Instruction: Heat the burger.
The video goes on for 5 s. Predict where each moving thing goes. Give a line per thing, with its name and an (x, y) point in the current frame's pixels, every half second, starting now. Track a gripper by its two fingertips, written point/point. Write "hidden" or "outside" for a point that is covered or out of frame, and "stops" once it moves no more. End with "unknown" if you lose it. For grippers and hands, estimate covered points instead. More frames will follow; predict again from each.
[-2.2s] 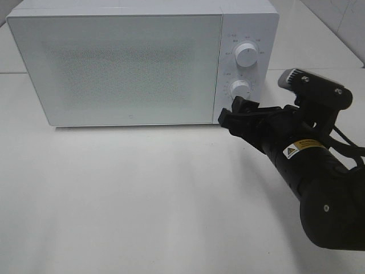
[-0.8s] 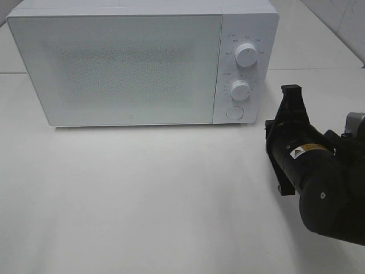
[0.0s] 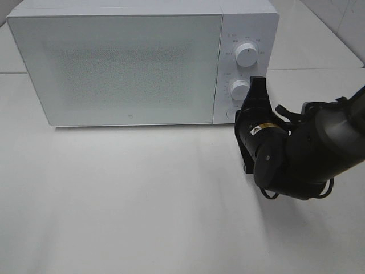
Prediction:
white microwave door: (123, 71) (123, 71) (123, 71) (123, 71) (121, 76) (105, 98) (77, 121) (54, 134) stops
right gripper: (244, 115)/(244, 120) (235, 113)/(235, 117) (235, 112)/(235, 115) (235, 111)/(235, 114) (234, 111)/(234, 114) (234, 111)/(234, 114) (234, 111)/(234, 114) (234, 110)/(234, 114) (234, 111)/(234, 115) (234, 118)/(235, 123) (224, 114)/(229, 133)

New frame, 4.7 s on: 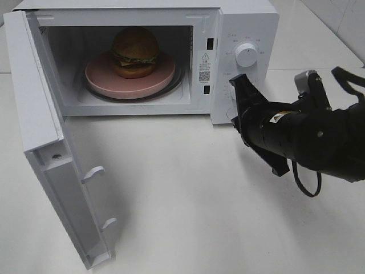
right gripper: (234, 118)/(236, 123) (216, 114)/(223, 142) (210, 150)/(219, 175) (231, 123)/(232, 142) (228, 81)/(241, 105) (218, 67)/(236, 101) (204, 63)/(224, 104) (185, 64)/(204, 107) (167, 66)/(185, 109) (155, 66)/(169, 107) (147, 66)/(158, 105)

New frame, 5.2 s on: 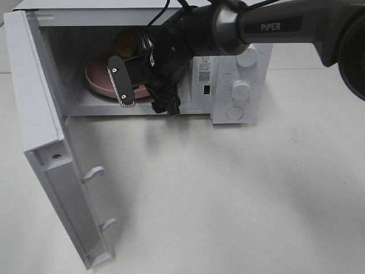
pink plate: (130, 74) (130, 74) (129, 74) (129, 74) (128, 75) (131, 76) (135, 79) (137, 80) (140, 87) (154, 101) (179, 113)
burger: (135, 53) (135, 53) (135, 53) (134, 53) (134, 53) (136, 54) (140, 57) (141, 57) (142, 62) (153, 74) (176, 84)
right gripper: (145, 66)/(156, 104) (140, 63)/(151, 98) (130, 68)/(135, 99) (129, 77)/(133, 108) (129, 85)/(132, 102) (132, 91)/(134, 99) (138, 94)/(140, 101) (144, 96)/(146, 103) (153, 103)/(155, 110) (170, 116)/(172, 124) (199, 132)/(201, 140)

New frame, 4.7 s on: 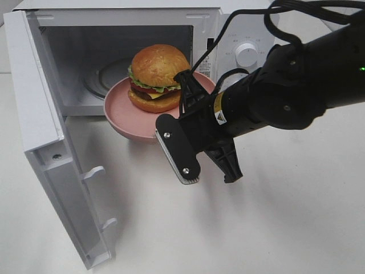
pink plate: (161, 106) (191, 118) (225, 129) (279, 139) (342, 140) (364, 134) hidden hidden hidden (364, 197) (364, 197)
burger: (159, 79) (187, 87) (220, 94) (276, 100) (342, 103) hidden hidden hidden hidden hidden hidden
right gripper: (179, 121)/(180, 129) (213, 139)/(215, 148) (250, 158)/(253, 168) (298, 179)/(306, 191) outside outside outside outside outside (348, 199)/(351, 214) (340, 196)/(344, 217)

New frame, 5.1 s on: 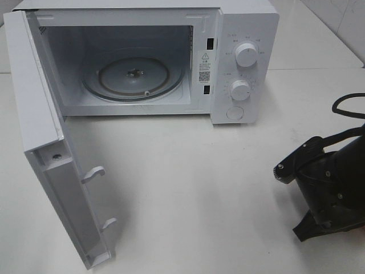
right gripper: (337, 195)/(342, 219) (328, 196)/(339, 227) (319, 197)/(336, 236) outside outside outside outside outside outside outside outside

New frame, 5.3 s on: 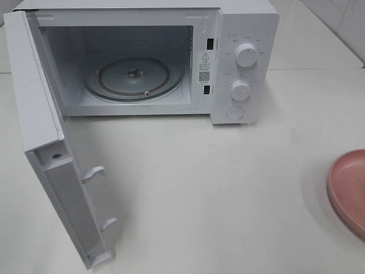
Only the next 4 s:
white microwave door: (52, 134) (52, 134) (52, 134) (58, 132) (71, 126) (92, 112) (111, 92) (121, 77) (122, 74)
left gripper: outside outside outside outside outside (64, 98)/(67, 103) (104, 90)/(108, 94) (144, 82)/(148, 86) (168, 64)/(172, 67)

